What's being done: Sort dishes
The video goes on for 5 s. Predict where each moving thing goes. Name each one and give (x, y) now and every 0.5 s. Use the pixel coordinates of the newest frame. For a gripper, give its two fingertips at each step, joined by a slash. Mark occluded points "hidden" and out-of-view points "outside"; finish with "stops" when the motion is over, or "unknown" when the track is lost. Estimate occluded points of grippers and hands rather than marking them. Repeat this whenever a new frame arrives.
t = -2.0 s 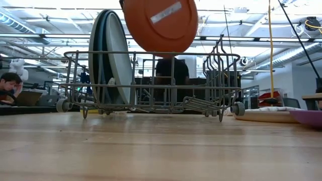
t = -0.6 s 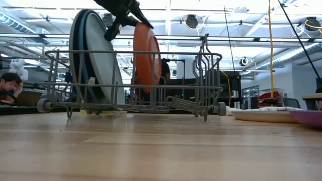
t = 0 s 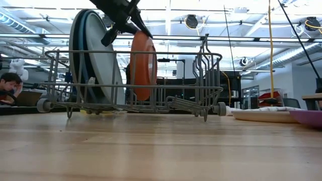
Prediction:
orange plate: (144, 66) (153, 67) (157, 68) (157, 70) (159, 71) stops
gray wire dish rack: (133, 82) (144, 82) (150, 81) stops
large white plate: (105, 60) (114, 60) (119, 61) stops
large blue plate: (97, 58) (107, 59) (111, 60) stops
large gray plate: (89, 57) (98, 58) (104, 58) stops
robot's left gripper: (151, 39)/(152, 39) (162, 38)/(163, 37) (162, 38)/(163, 37) (159, 42)/(161, 40) (158, 44)/(166, 34) (160, 27)/(166, 16) outside outside outside outside outside

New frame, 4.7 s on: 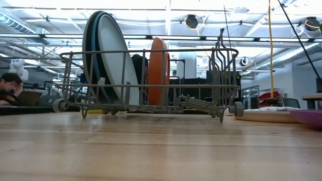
purple plate: (320, 118) (319, 110) (315, 99) (304, 76) (264, 15) (193, 1) (167, 2) (152, 2) (148, 2) (142, 2) (131, 2)

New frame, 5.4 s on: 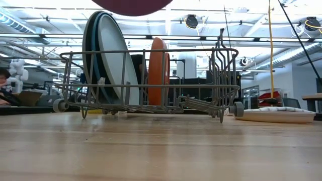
orange plate: (159, 72) (159, 72) (159, 72) (159, 72) (159, 72) (155, 74) stops
purple plate: (133, 2) (137, 2) (137, 2) (137, 3) (140, 17) (139, 35) (135, 48) (136, 54) (138, 60) (138, 61) (134, 54)
gray wire dish rack: (149, 81) (149, 81) (149, 81) (149, 81) (149, 81) (142, 82) stops
large blue plate: (110, 60) (110, 60) (110, 60) (110, 60) (110, 60) (110, 63) (110, 65) (111, 65) (112, 65) (114, 65) (111, 64)
large gray plate: (103, 58) (103, 58) (103, 58) (103, 58) (103, 58) (103, 62) (104, 64) (105, 64) stops
robot's left gripper: outside outside outside outside outside (143, 2)/(143, 2) (144, 17)/(144, 17) (147, 20)/(147, 19) (149, 29)/(149, 29) (148, 31)/(151, 26) (146, 21)/(149, 15)

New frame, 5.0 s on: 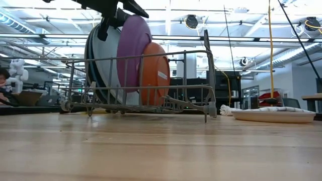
purple plate: (134, 54) (133, 51) (132, 55) (130, 59) (127, 57) (127, 55) (131, 53) (131, 52) (132, 51) (135, 51) (137, 51)
robot's left gripper: (146, 21)/(149, 15) (144, 18)/(147, 13) (144, 23)/(149, 16) (141, 28)/(150, 14) (142, 26)/(150, 11) (142, 25)/(150, 10) (143, 21)/(151, 4) (138, 22)/(147, 8) (144, 18)/(151, 3) (147, 22)/(152, 12) (146, 20)/(151, 10)
robot's right gripper: outside outside outside outside outside (124, 6)/(127, 3) (127, 6)/(127, 6) outside outside outside outside

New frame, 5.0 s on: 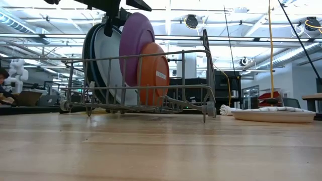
orange plate: (153, 75) (153, 75) (153, 75) (154, 75) (154, 75) (153, 75) (152, 75) (150, 75) (147, 75) stops
purple plate: (137, 51) (136, 52) (136, 53) (135, 55) (133, 55) (131, 54) (131, 55) (126, 53) (119, 54) (119, 63) (120, 72)
robot's left gripper: (146, 20)/(151, 10) (147, 23)/(152, 12) (146, 21)/(153, 2) (147, 21)/outside (144, 22)/outside (142, 21)/outside (141, 24)/outside (137, 15)/outside (131, 22)/outside (131, 19)/outside (128, 8)/outside
robot's right gripper: outside outside outside outside (129, 13)/(129, 13) (128, 33)/(128, 33) (131, 42)/(131, 42) (134, 42)/(134, 42) (123, 36)/(123, 36) (113, 26)/(113, 26) (126, 8)/(126, 8)

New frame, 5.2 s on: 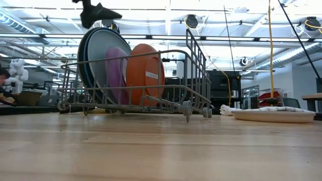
orange plate: (145, 75) (145, 75) (145, 75) (146, 75) (146, 75) (146, 75) (146, 74) (150, 73) (155, 73) stops
purple plate: (120, 76) (120, 76) (120, 76) (120, 76) (121, 76) (120, 76) (118, 75) (123, 75) (127, 74) stops
gray wire dish rack: (135, 83) (135, 83) (135, 83) (136, 83) (136, 83) (136, 83) (135, 83) (139, 82) (142, 81) (142, 82) (144, 83)
large white plate: (112, 67) (112, 67) (112, 67) (112, 67) (113, 67) (112, 67) (111, 66) (116, 65) (120, 64) stops
large blue plate: (108, 67) (108, 67) (108, 67) (108, 67) (110, 67) (109, 66) (108, 65) (111, 65) (115, 64) stops
robot's left gripper: (123, 16)/outside (102, 20)/outside (102, 28)/(102, 27) (95, 47)/(88, 48) (96, 60)/(88, 66) (99, 57)/(94, 63) (100, 74)/(94, 80) (116, 61)/(115, 60) (110, 66)/(107, 67) (114, 63)/(114, 63) (132, 61)/(132, 61)

